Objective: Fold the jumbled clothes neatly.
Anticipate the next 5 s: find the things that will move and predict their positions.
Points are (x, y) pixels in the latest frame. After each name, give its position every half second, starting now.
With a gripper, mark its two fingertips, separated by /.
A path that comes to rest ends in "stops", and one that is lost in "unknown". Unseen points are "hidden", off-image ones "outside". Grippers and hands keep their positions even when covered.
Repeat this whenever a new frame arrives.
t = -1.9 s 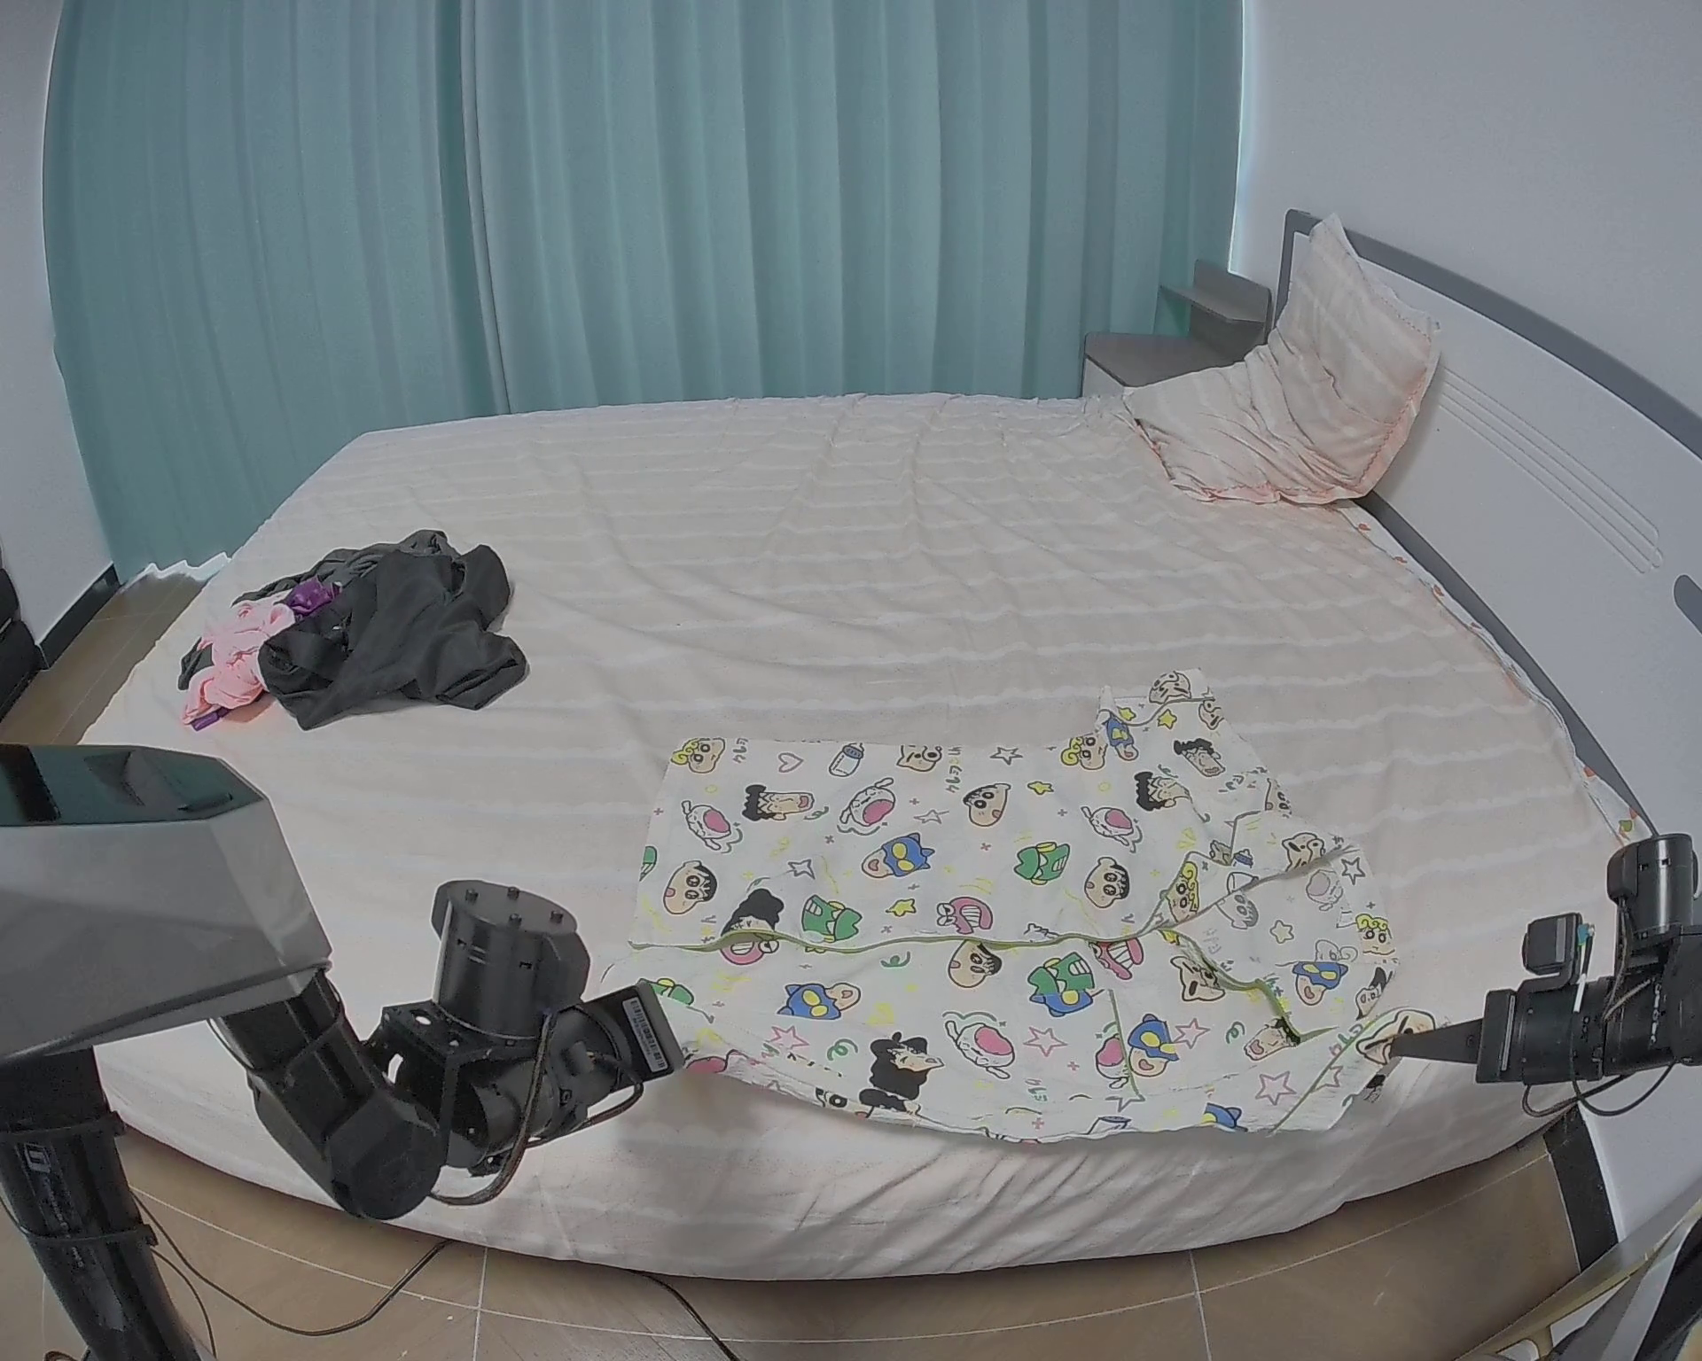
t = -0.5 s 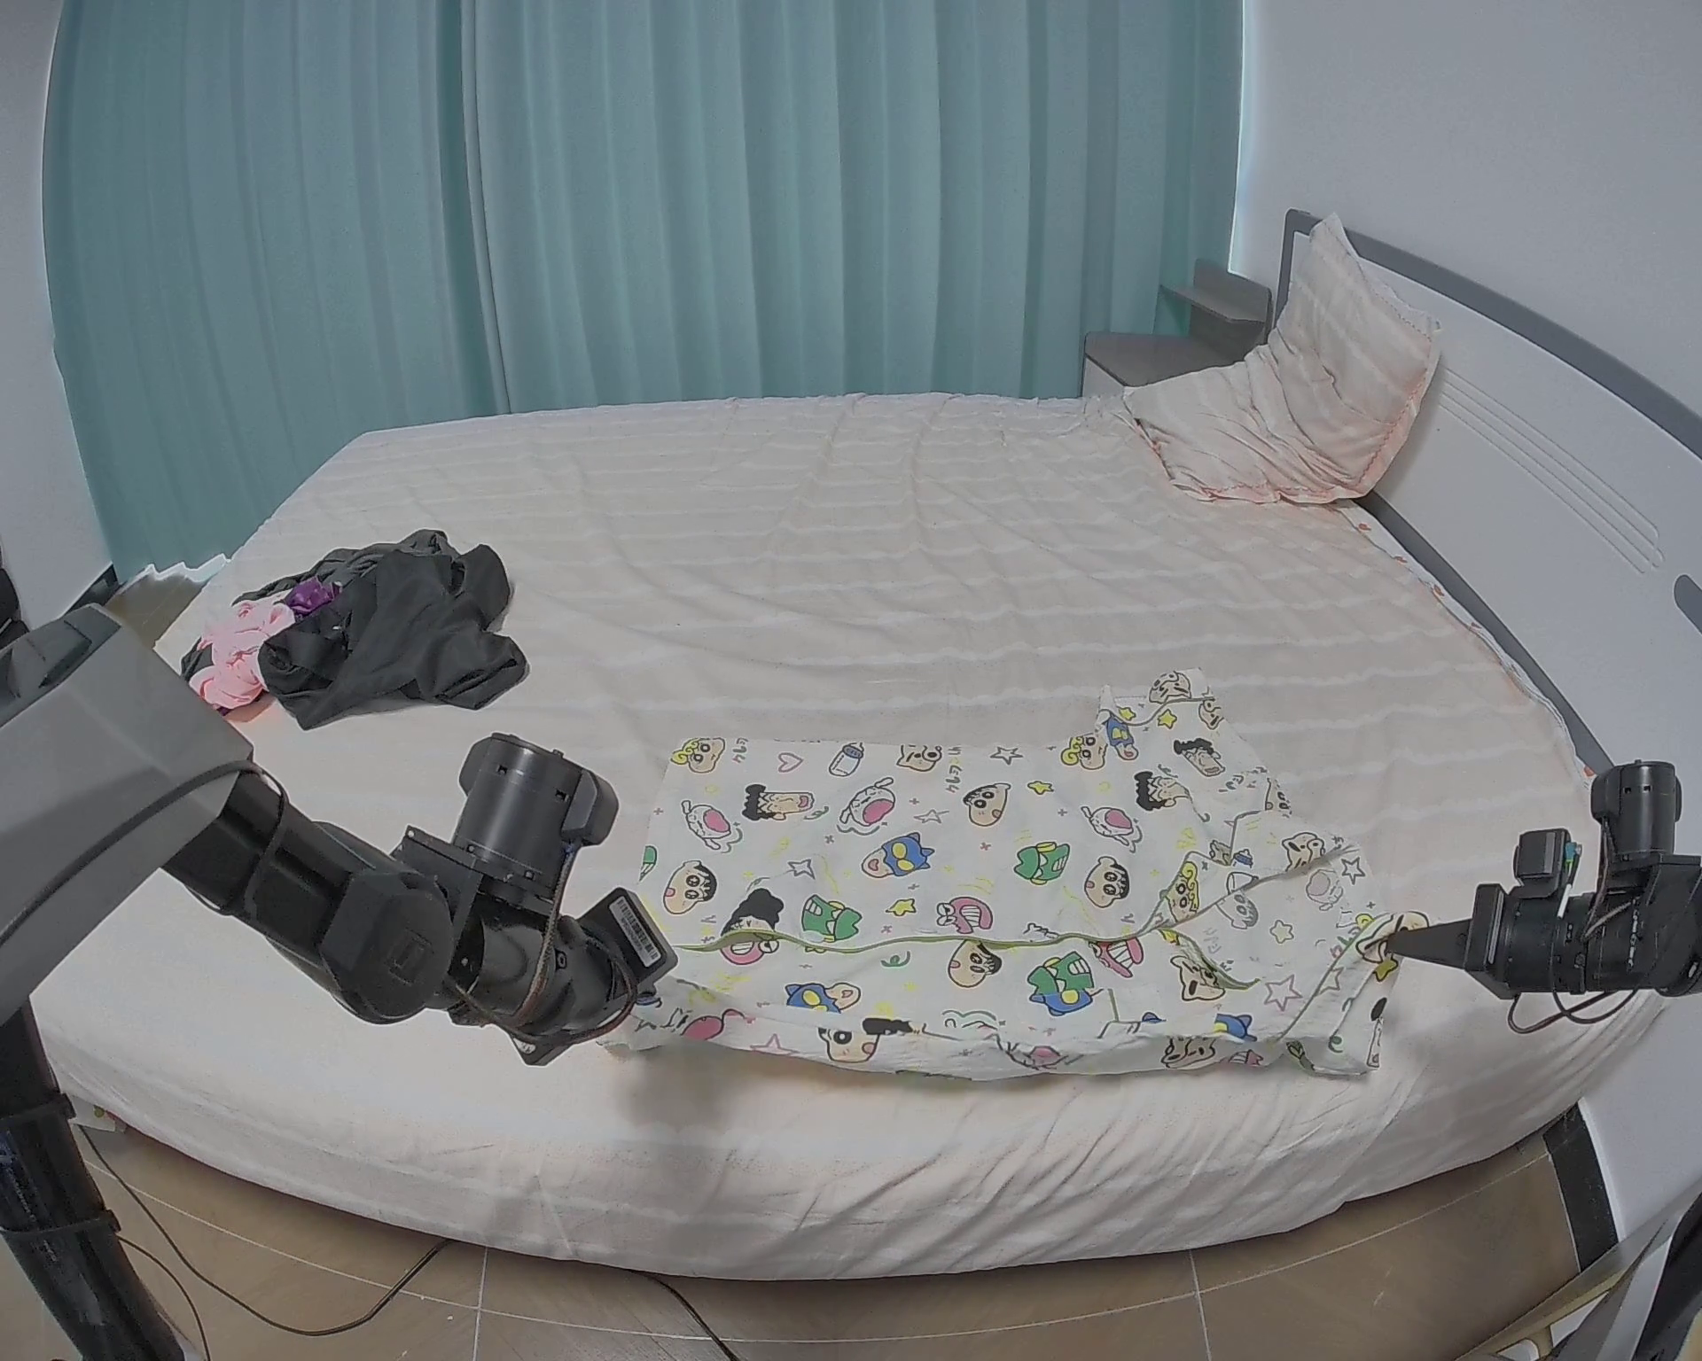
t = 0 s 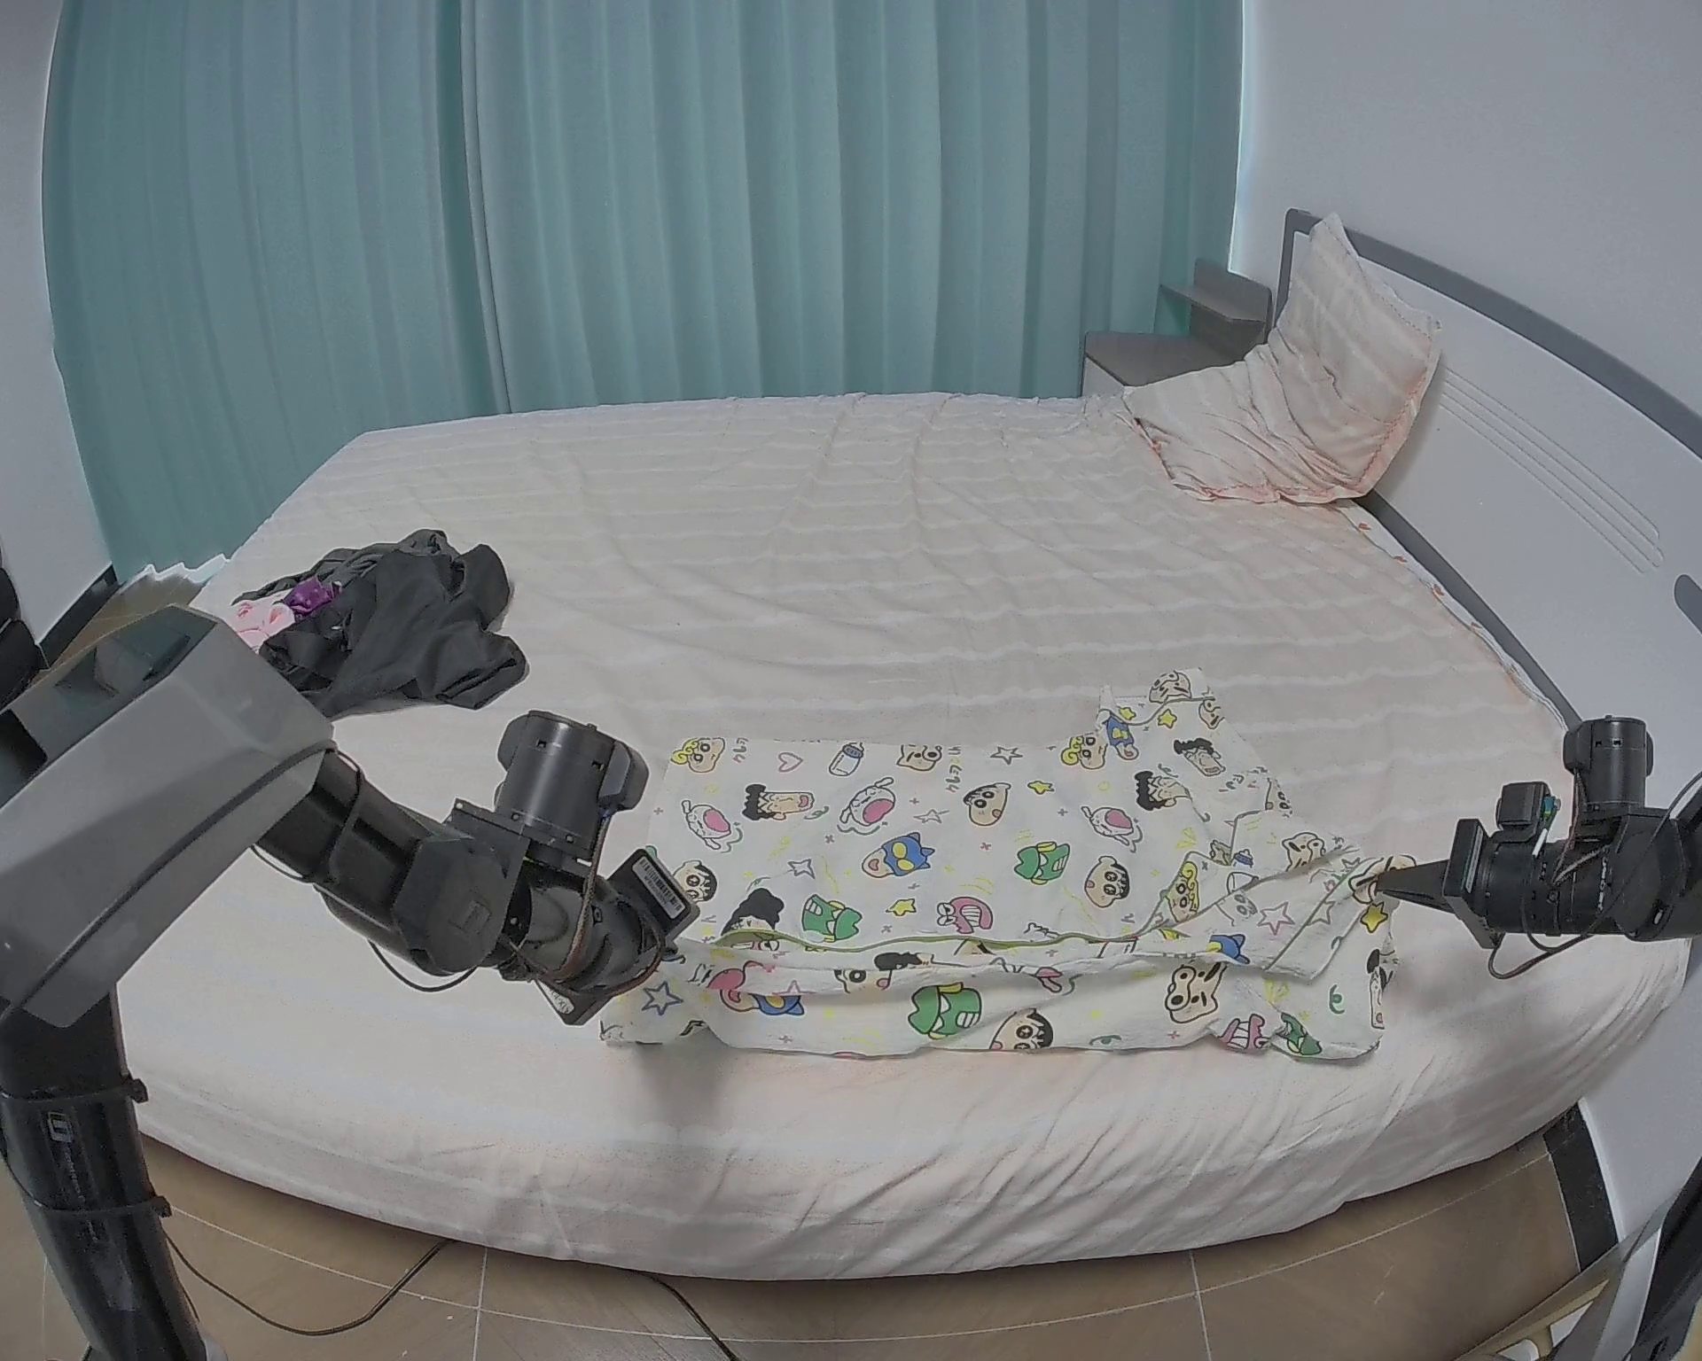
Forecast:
robot's left gripper: (663, 953)/(667, 949) (681, 926)/(686, 922) (684, 919)/(691, 912) (640, 962)/(717, 868) (610, 998)/(681, 883) (589, 921)/(639, 795) (597, 948)/(647, 828) (596, 961)/(646, 842) (599, 970)/(650, 852) (599, 971)/(650, 854) (607, 982)/(661, 866)
robot's right gripper: (1379, 884)/(1382, 886) (1348, 841)/(1350, 844) (1330, 839)/(1334, 845) (1314, 807)/(1360, 883) (1300, 813)/(1345, 905) (1250, 859)/(1302, 944) (1243, 867)/(1282, 929) (1281, 903)/(1284, 906) (1292, 915)/(1294, 919) (1281, 956)/(1303, 982) (1258, 907)/(1327, 996)

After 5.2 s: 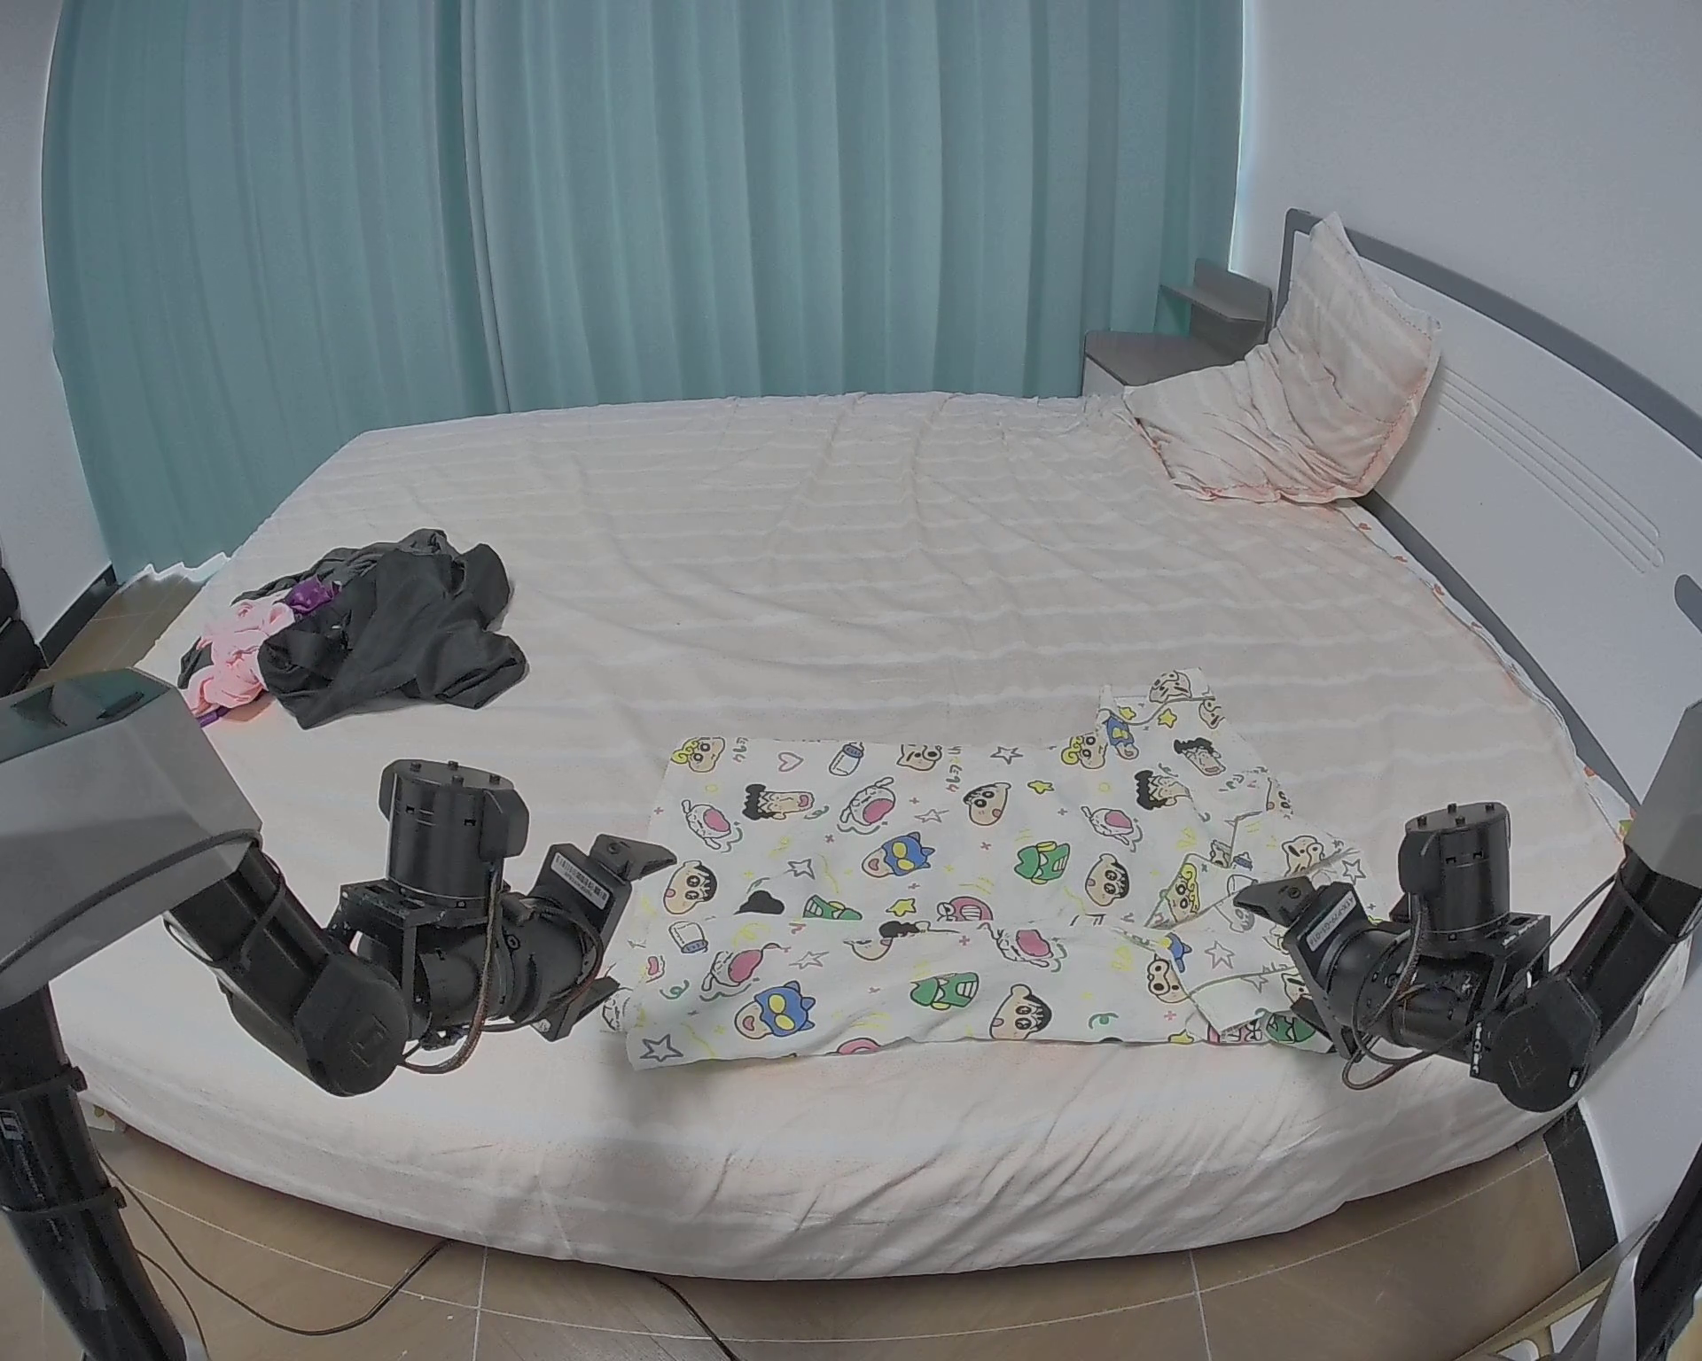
white cartoon-print pajama shirt: (997, 888) (1003, 912) (1003, 989) stops
robot's left gripper: (614, 980)/(668, 862) (617, 977)/(669, 856) (619, 986)/(689, 881) (620, 1065)/(724, 1029) (610, 1088)/(722, 1079) (624, 1098)/(736, 1090) (670, 1078)/(675, 1077) (641, 1024)/(647, 1023) (653, 1022)/(659, 1020) stops
robot's right gripper: (1242, 901)/(1297, 1002) (1226, 936)/(1282, 1029) (1224, 947)/(1284, 1037) (1219, 961)/(1282, 1048) (1218, 963)/(1281, 1050) (1219, 962)/(1282, 1048) (1222, 962)/(1285, 1049) (1277, 956)/(1356, 1015) (1363, 1014)/(1432, 1039) (1342, 1074)/(1403, 1091) (1318, 1087)/(1377, 1105)

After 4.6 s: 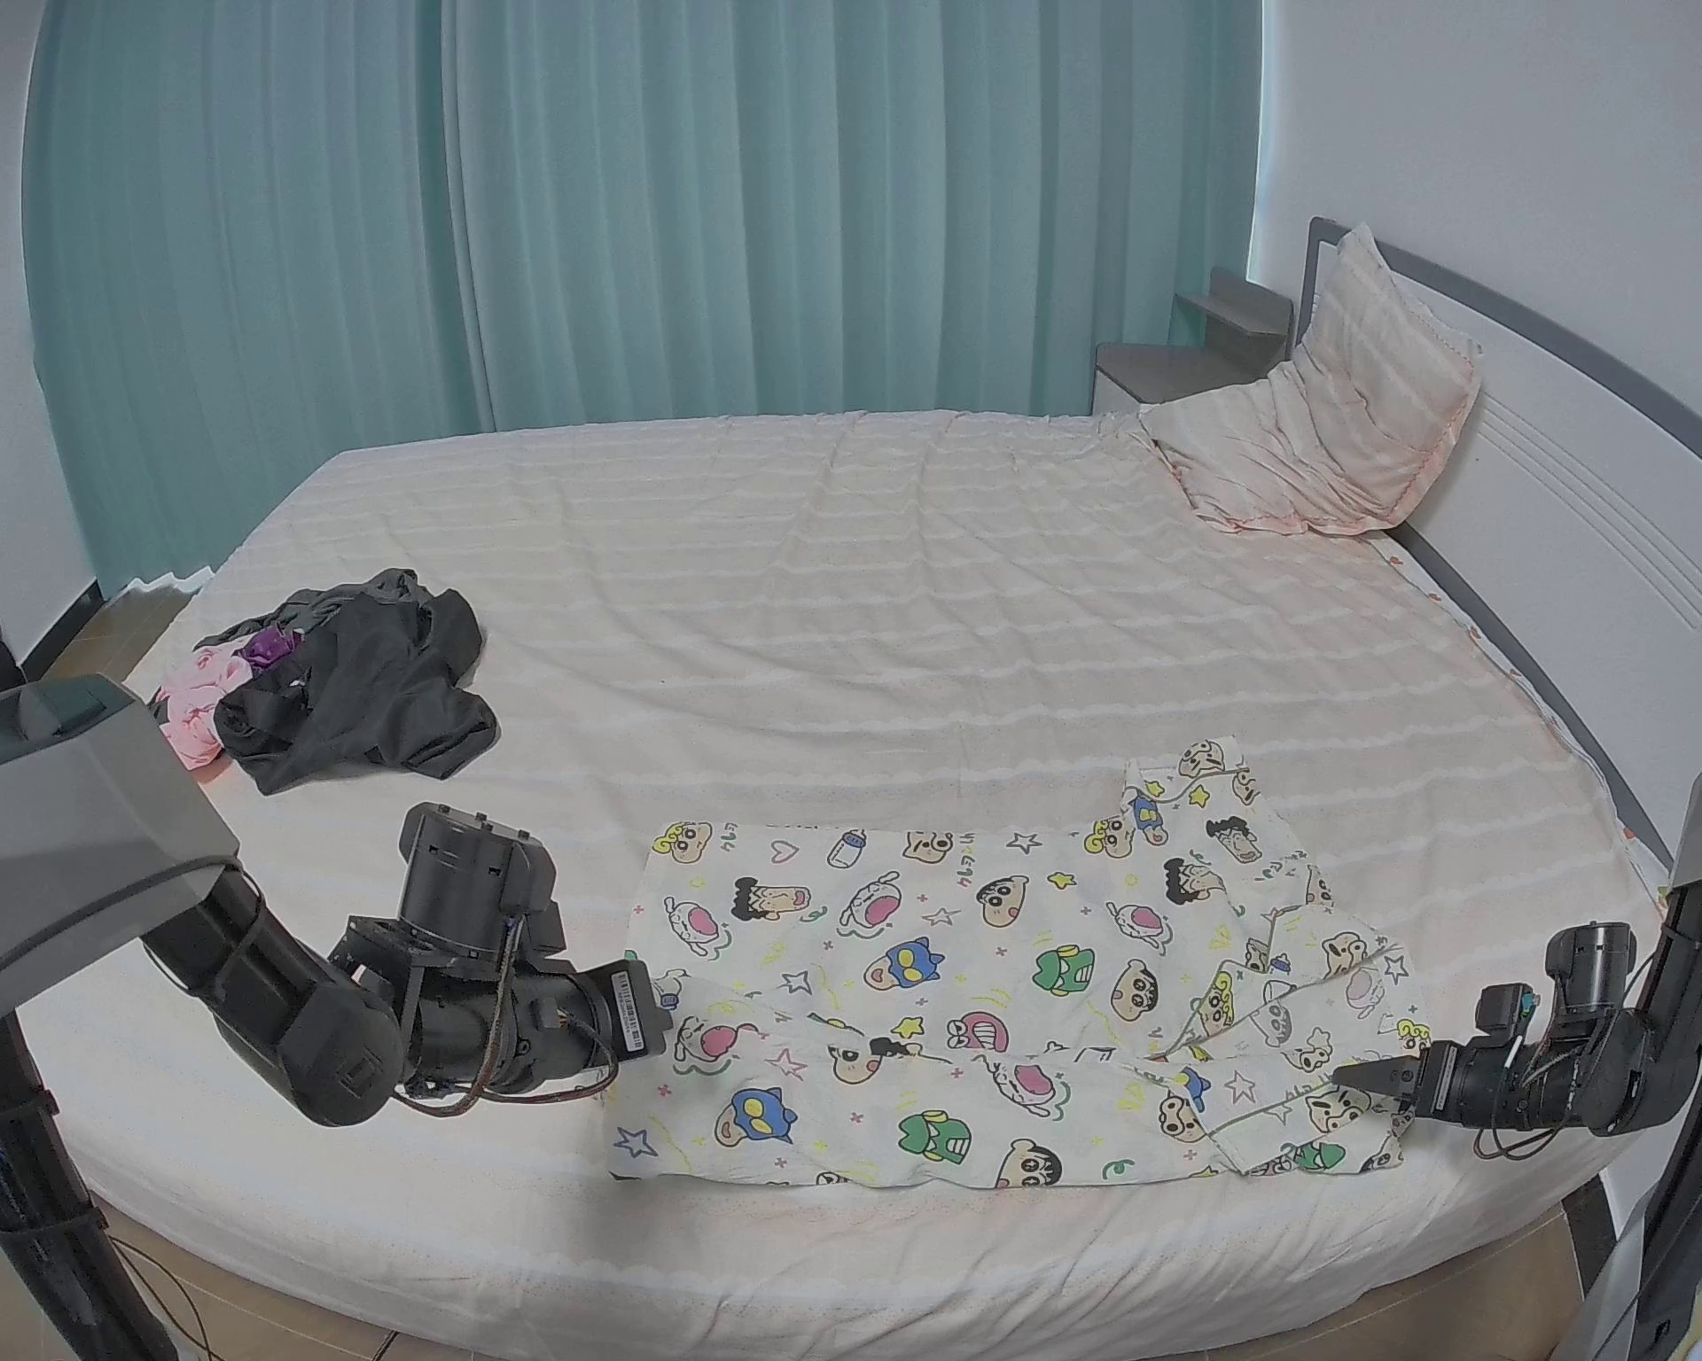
robot's left gripper: (661, 1021)/(666, 1020) (661, 1023)/(667, 1021) (659, 1028)/(665, 1026) (625, 1080)/(631, 1078) (626, 1160)/(633, 1159) (644, 1084)/(650, 1082) (637, 1061)/(642, 1058) (652, 1059)/(667, 1052) (594, 1064)/(707, 1010) (539, 1019)/(650, 944) (536, 1001)/(628, 903)
robot's right gripper: (1336, 1076)/(1396, 1093) (1315, 1088)/(1373, 1107) (1344, 1087)/(1348, 1088) (1377, 1052)/(1380, 1054) (1389, 1032)/(1393, 1033) (1379, 1010)/(1382, 1011) (1351, 1003)/(1355, 1004) (1338, 1001)/(1347, 1003) (1337, 980)/(1397, 996) (1398, 921)/(1460, 956) (1356, 887)/(1395, 972)

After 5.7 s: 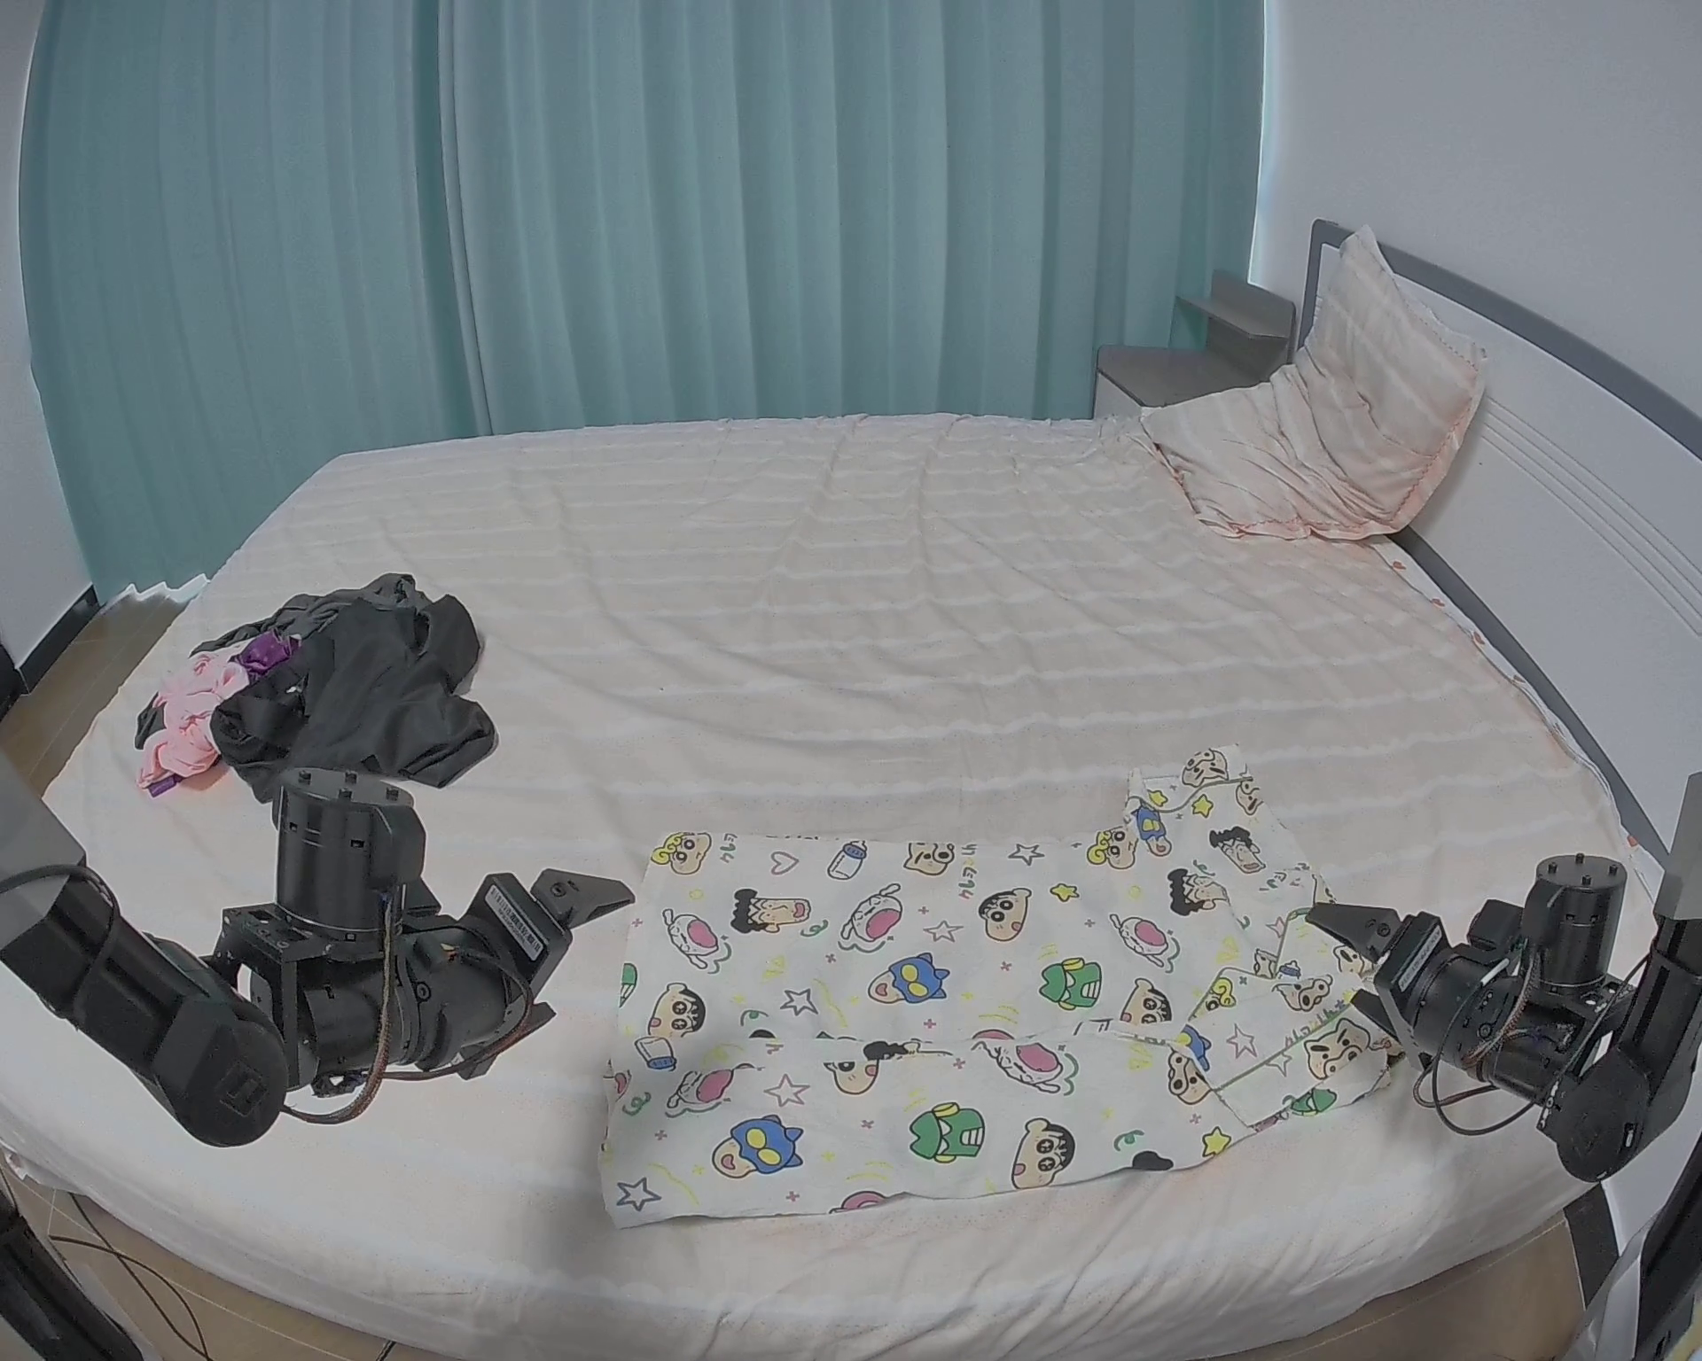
white cartoon-print pajama shirt: (1000, 1002) (1000, 1033) (953, 1048) (923, 1058) (912, 1066) stops
robot's left gripper: (549, 1007)/(625, 898) (575, 1033)/(652, 925) (589, 1046)/(669, 940) (521, 990)/(616, 905) (475, 898)/(569, 843) (524, 920)/(614, 875) (559, 927)/(648, 885) (605, 917)/(611, 914) (585, 917)/(590, 915) stops
robot's right gripper: (1315, 915)/(1359, 996) (1316, 911)/(1359, 992) (1316, 911)/(1359, 992) (1307, 922)/(1352, 1001) (1290, 944)/(1342, 1020) (1286, 955)/(1339, 1029) (1275, 966)/(1329, 1038) (1260, 934)/(1322, 1000) (1220, 821)/(1295, 875) (1187, 842)/(1257, 884) (1125, 840)/(1193, 879)

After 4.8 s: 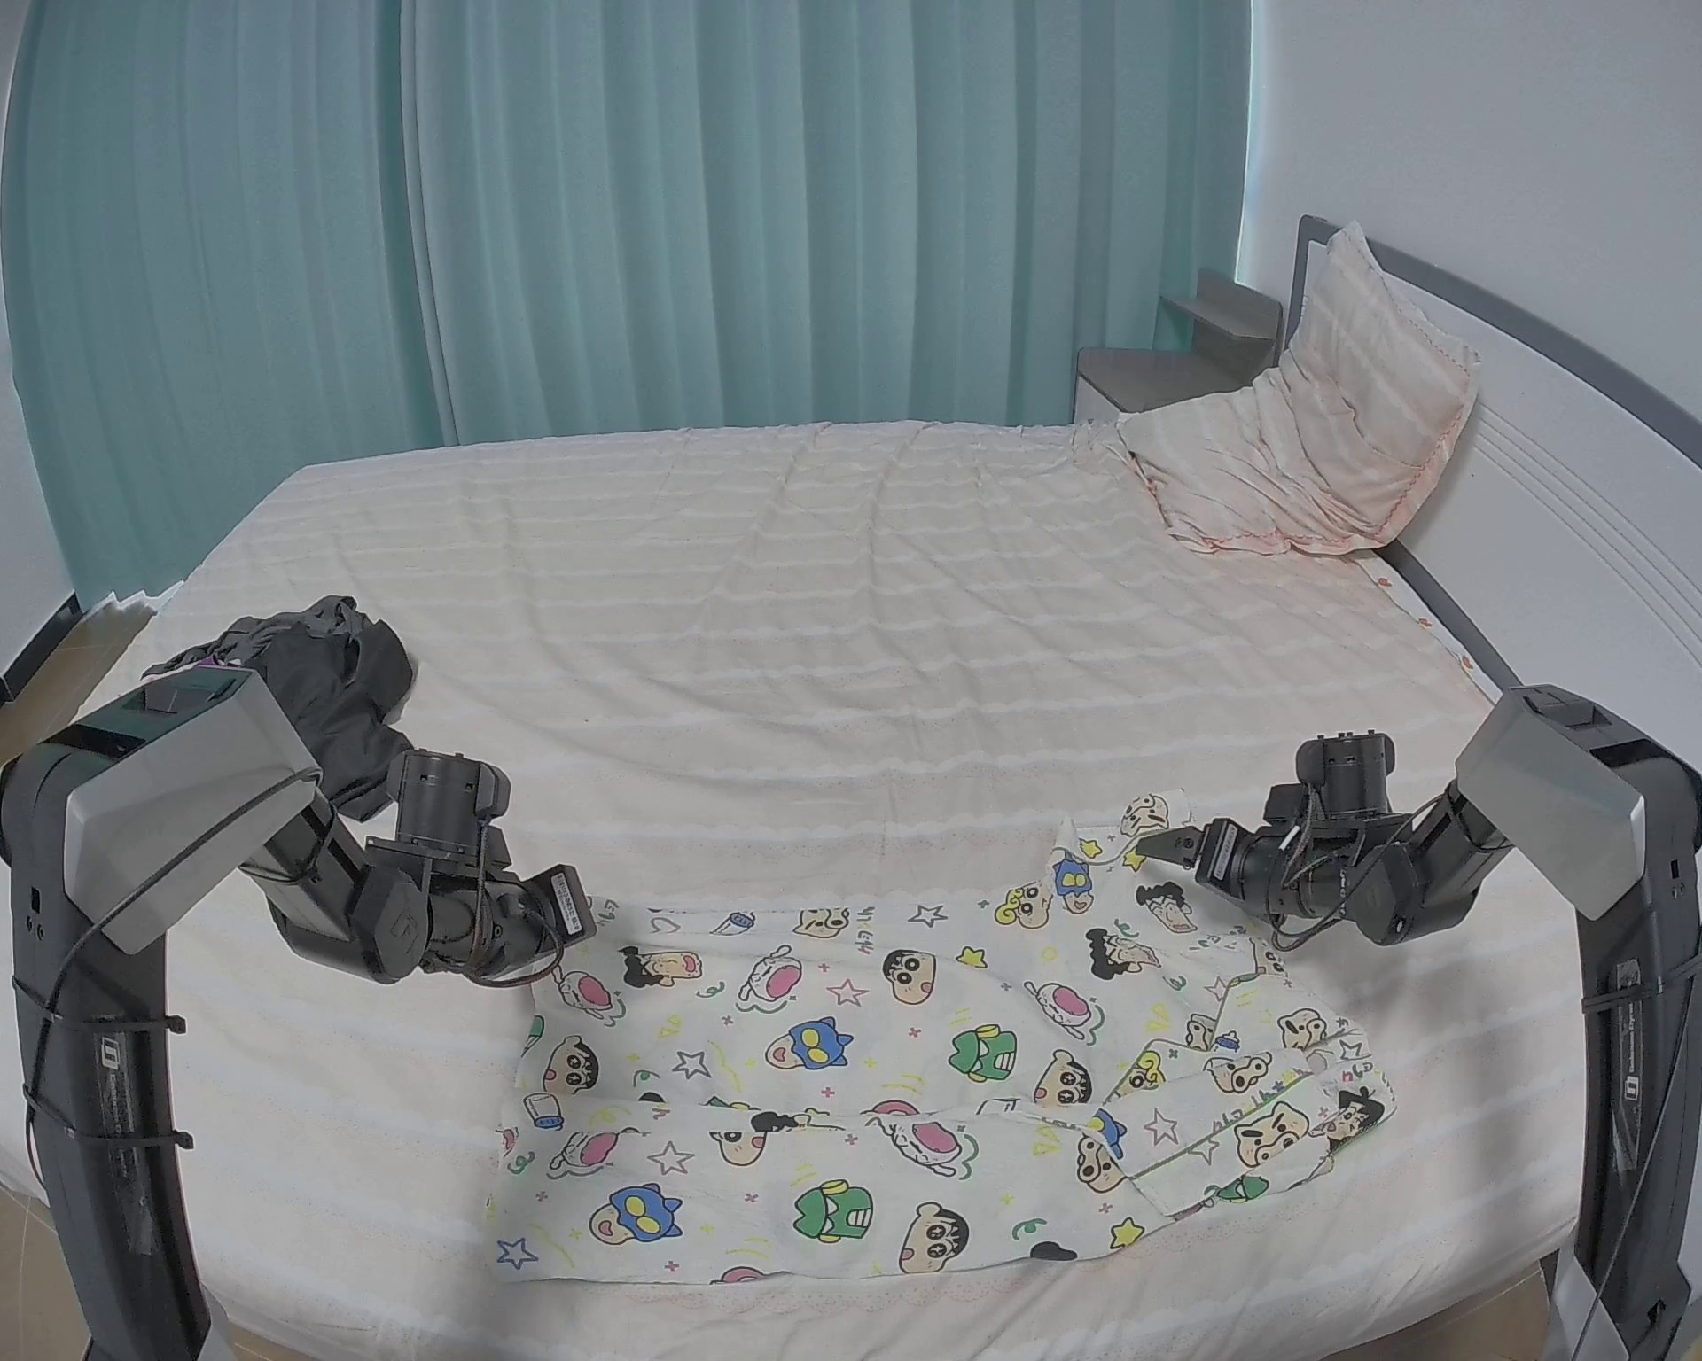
robot's left gripper: (581, 928)/(585, 927) (585, 934)/(589, 932) (569, 908)/(573, 906) (568, 874)/(572, 872) (572, 878)/(577, 875) (586, 882)/(590, 880) (583, 846)/(587, 843) (580, 842)/(584, 839) (579, 849)/(583, 846) (579, 859)/(583, 856) (577, 863)/(581, 860)
robot's right gripper: (1142, 849)/(1210, 889) (1163, 856)/(1182, 869) (1199, 818)/(1202, 820) (1215, 819)/(1217, 821) (1140, 836)/(1197, 881) (1159, 843)/(1163, 846) (1191, 804)/(1193, 806) (1173, 808)/(1206, 844) (1157, 818)/(1210, 864) (1162, 797)/(1215, 847) (1199, 823)/(1201, 825)

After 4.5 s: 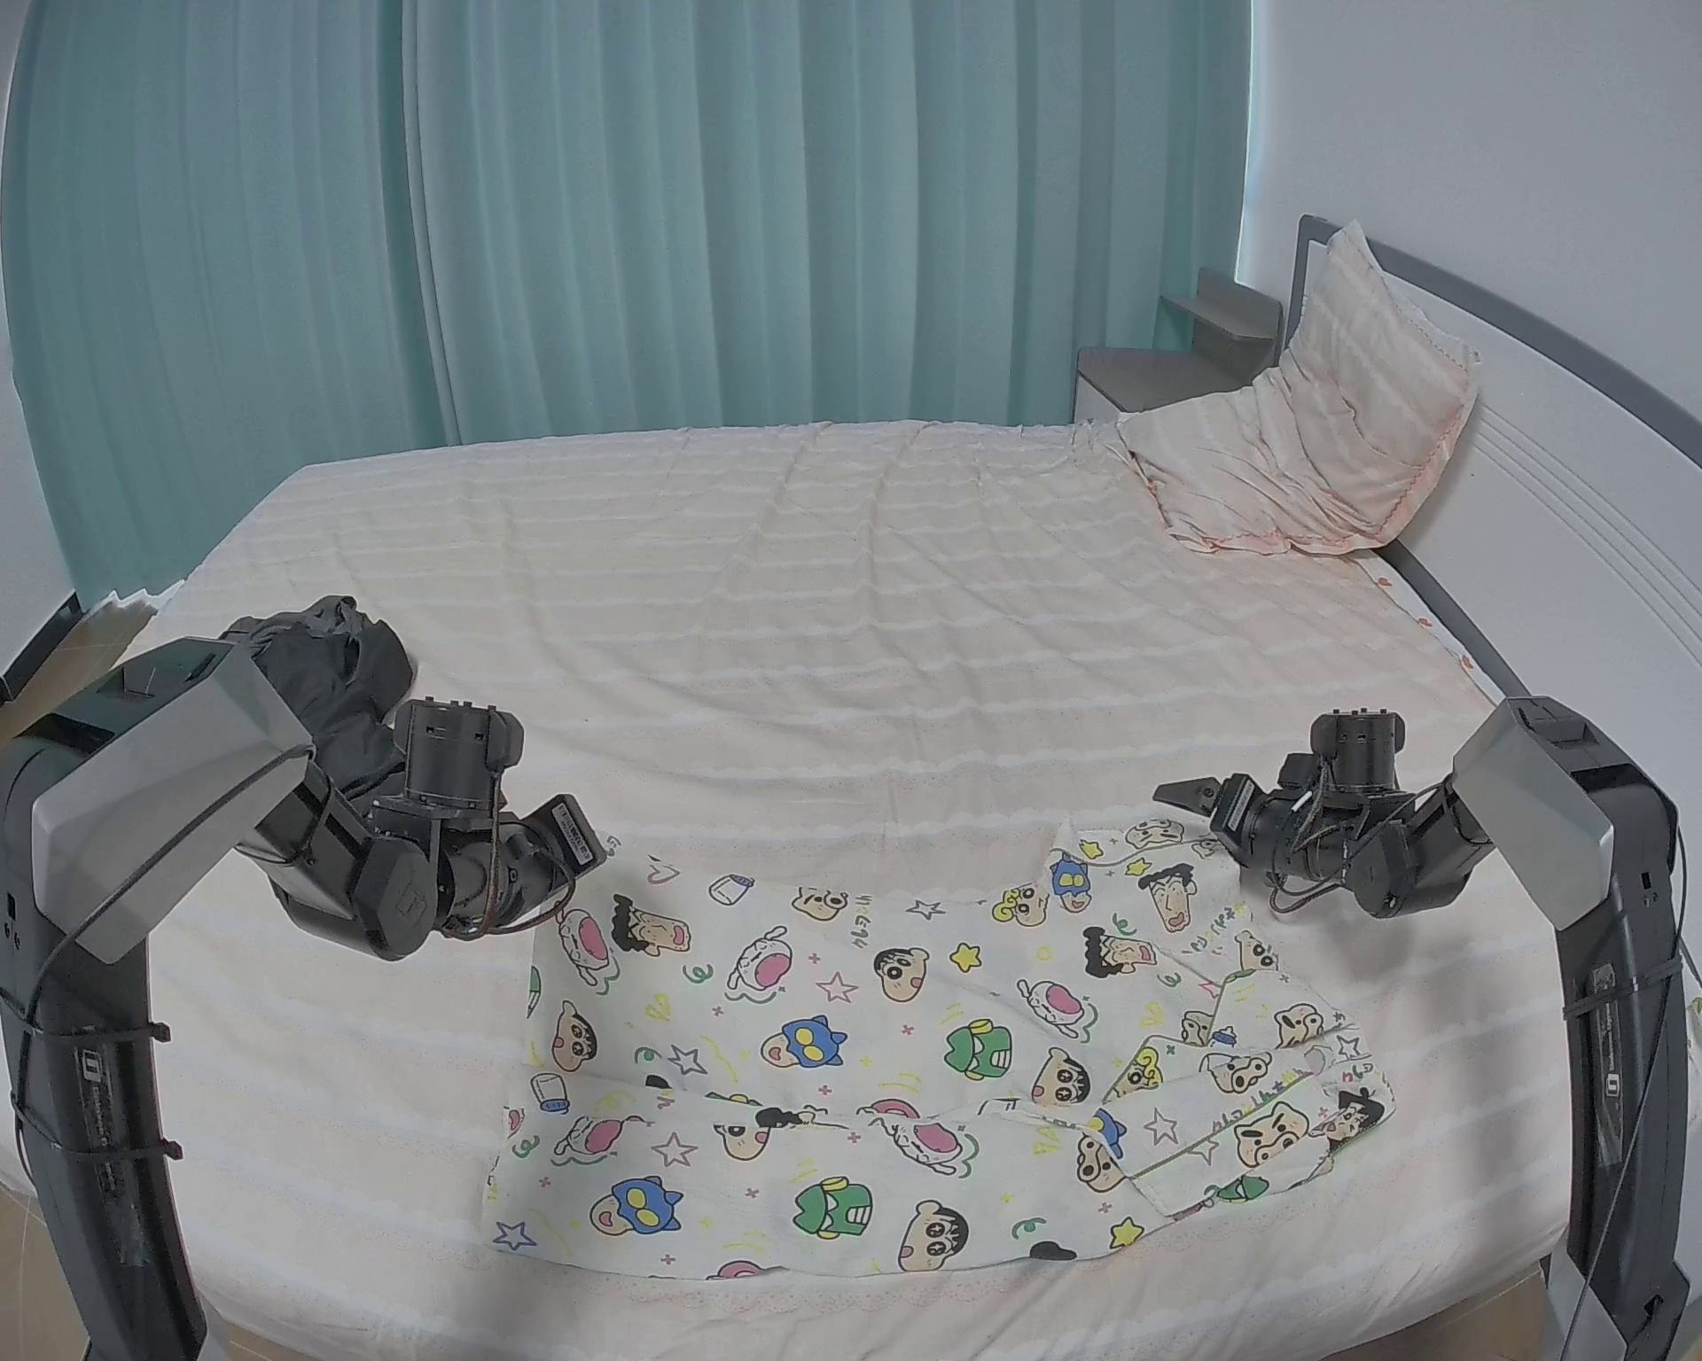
white cartoon-print pajama shirt: (907, 1061) (907, 1052) (907, 1044) (907, 1039) (912, 1058) (920, 1109) (924, 1117) (928, 1122) stops
robot's left gripper: (579, 859)/(583, 856) (577, 863)/(581, 860) (567, 837)/(571, 834) (559, 809)/(564, 806) (560, 873)/(565, 870) (569, 971)/(574, 969) (576, 1031)/(581, 1030) (577, 1058)/(582, 1057) (575, 1064)/(580, 1063) (535, 1115)/(639, 1086) (500, 1092)/(577, 1004)
robot's right gripper: (1162, 797)/(1215, 847) (1199, 823)/(1201, 825) (1224, 775)/(1226, 778) (1231, 740)/(1233, 743) (1253, 774)/(1255, 778) (1271, 908)/(1273, 910) (1291, 953)/(1293, 955) (1323, 987)/(1325, 989) (1333, 992)/(1335, 994) (1291, 971)/(1327, 996) (1319, 898)/(1379, 934)

